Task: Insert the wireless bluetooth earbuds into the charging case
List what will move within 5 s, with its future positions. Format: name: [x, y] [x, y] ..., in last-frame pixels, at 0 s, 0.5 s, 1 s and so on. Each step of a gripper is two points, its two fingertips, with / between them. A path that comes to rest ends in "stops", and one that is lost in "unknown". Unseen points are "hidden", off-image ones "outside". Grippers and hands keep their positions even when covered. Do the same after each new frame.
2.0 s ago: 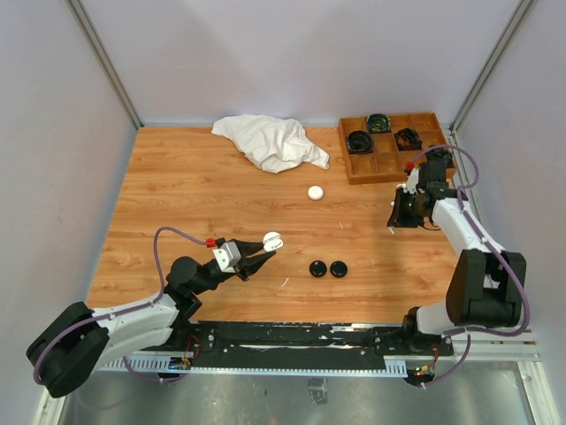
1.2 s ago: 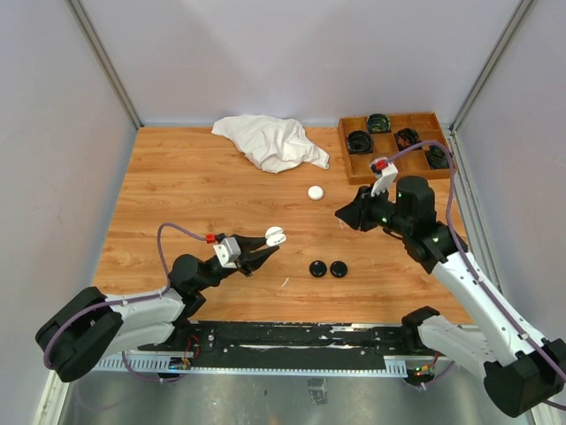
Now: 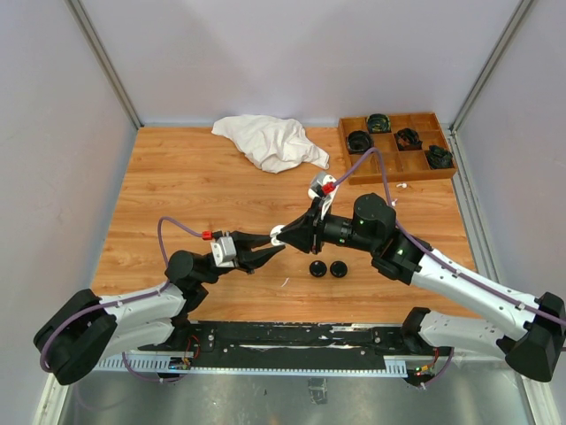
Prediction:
white charging case: [279, 235] [278, 234] [277, 233] [276, 232] [278, 236] [281, 240] [283, 243] [286, 243] [287, 257] [297, 268] [298, 269]
robot's left gripper: [282, 238]/[285, 245] [282, 238]/[284, 246] [281, 237]/[283, 244] [281, 236]/[283, 243] [284, 243]/[286, 250] [284, 247]/[286, 255] [285, 247]/[287, 253] [288, 246]/[291, 250] [286, 262]/[289, 263] [294, 274]/[300, 273] [284, 272]/[302, 267]
robot's right gripper: [277, 235]/[279, 231] [275, 236]/[277, 232] [275, 233]/[279, 228] [276, 235]/[283, 224] [281, 239]/[293, 216] [276, 259]/[286, 229] [278, 264]/[285, 235] [286, 258]/[298, 231] [296, 254]/[316, 231] [299, 251]/[322, 230] [305, 243]/[329, 224]

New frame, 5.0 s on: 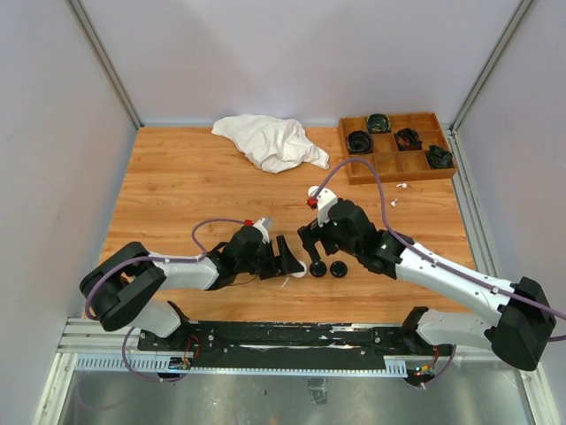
white charging case: [315, 192] [315, 192] [315, 192] [318, 199] [323, 209] hidden [296, 228] [288, 231] hidden [279, 231] [279, 231]
robot's left gripper: [286, 273]/[303, 268] [259, 260]/[282, 255] [244, 245]/[268, 243] [242, 247]/[266, 246] [244, 248]/[267, 246] [252, 237]/[271, 236] [263, 233]/[278, 230] [271, 237]/[281, 233] [277, 238]/[283, 235] [279, 236]/[281, 235] [275, 236]/[277, 234]
robot's right gripper: [304, 244]/[328, 225] [313, 221]/[338, 208] [306, 198]/[326, 188] [305, 194]/[317, 189] [313, 210]/[325, 204] [308, 214]/[319, 205] [291, 230]/[297, 215] [280, 244]/[283, 228] [276, 246]/[278, 229] [273, 246]/[275, 226] [282, 244]/[286, 211]

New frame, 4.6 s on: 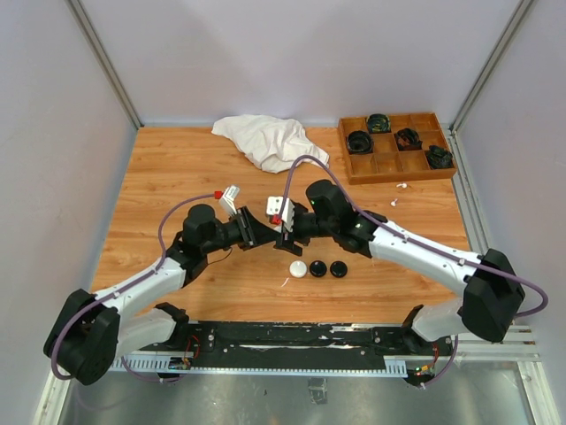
white charging case: [279, 231] [279, 231] [278, 232] [277, 231] [276, 232] [276, 233] [278, 236] [288, 234] [291, 236] [289, 243] [289, 246]
robot's left gripper: [278, 236]/[281, 235] [275, 236]/[277, 233] [274, 234]/[276, 230] [276, 233]/[276, 228] [274, 235]/[274, 229] [275, 236]/[274, 230] [271, 239]/[270, 223] [265, 229]/[272, 226] [271, 226]/[280, 244] [281, 237]/[286, 257] [288, 242]/[290, 258]
robot's right gripper: [273, 247]/[276, 221] [282, 246]/[286, 214] [283, 249]/[284, 219] [277, 238]/[279, 219] [277, 237]/[278, 223] [277, 235]/[277, 227] [280, 240]/[280, 232] [294, 238]/[295, 231] [295, 248]/[297, 241] [294, 252]/[295, 245] [295, 254]/[295, 247]

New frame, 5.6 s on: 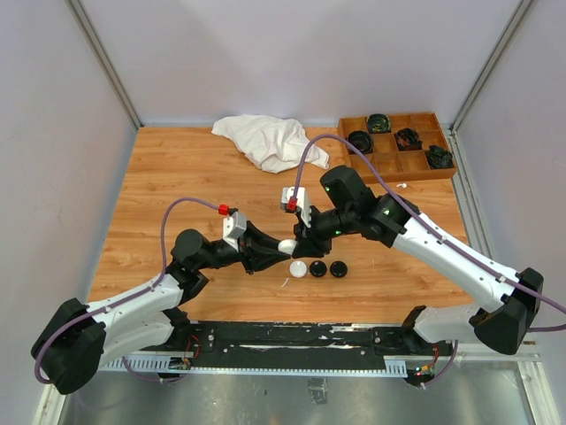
white charging case: [287, 247] [287, 247] [287, 246] [287, 244] [288, 245] [284, 243] [280, 239] [277, 238] [278, 241] stops
white earbud: hidden hidden [394, 203] [394, 203] hidden hidden [394, 203] [394, 203] [394, 203] [393, 205] [374, 213]
robot's left gripper: [290, 248]/[290, 255] [290, 248]/[290, 255] [289, 247]/[290, 254] [288, 246]/[289, 254] [287, 249]/[288, 257] [285, 248]/[287, 255] [278, 239]/[280, 245] [277, 243]/[280, 250] stops
robot's right gripper: [292, 255]/[293, 248] [293, 255]/[294, 240] [291, 251]/[293, 233] [292, 246]/[296, 228] [290, 240]/[296, 221] [294, 232]/[304, 212] [336, 198]/[357, 188] [377, 196]/[397, 197] [391, 201]/[400, 203] [393, 199]/[395, 200] [371, 210]/[372, 210]

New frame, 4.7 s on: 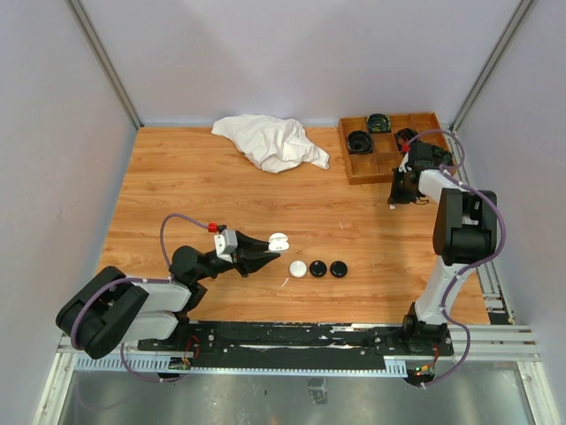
white earbud: [392, 206] [356, 220] hidden hidden hidden [348, 227] [349, 227] [350, 228] hidden hidden [285, 220]
robot's left gripper: [278, 247]/[280, 253] [278, 248]/[280, 254] [279, 248]/[280, 255] [279, 248]/[280, 255] [279, 249]/[281, 256] [279, 249]/[281, 256] [279, 249]/[281, 256] [279, 249]/[281, 256] [279, 247]/[281, 254] [277, 241]/[279, 248] [273, 235]/[276, 242]
robot's right gripper: [389, 201]/[390, 202] [350, 218]/[352, 217] [338, 224]/[341, 222] [337, 229]/[341, 226] [343, 233]/[349, 229] [344, 222]/[353, 217] [344, 227]/[351, 224] [346, 228]/[350, 226] [338, 210]/[342, 208] [316, 209]/[320, 206] [292, 221]/[296, 217]

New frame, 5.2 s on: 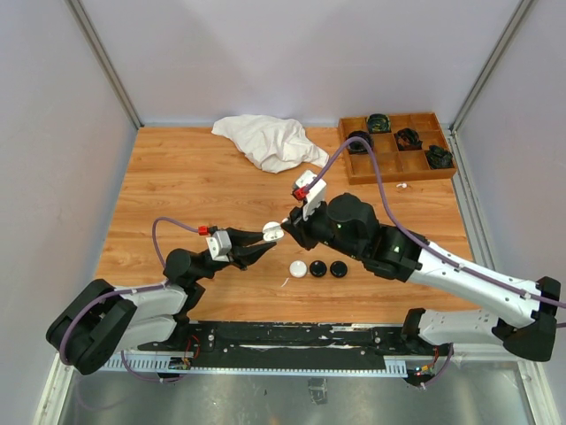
robot's right gripper: [282, 223]/[286, 219] [265, 229]/[269, 226] [265, 230]/[269, 227] [261, 234]/[273, 223] [271, 225]/[292, 204] [333, 195]/[359, 183] [382, 191]/[404, 193] [396, 185]/[410, 190] [404, 177]/[413, 182] [401, 182]/[408, 186] [401, 188]/[405, 190]

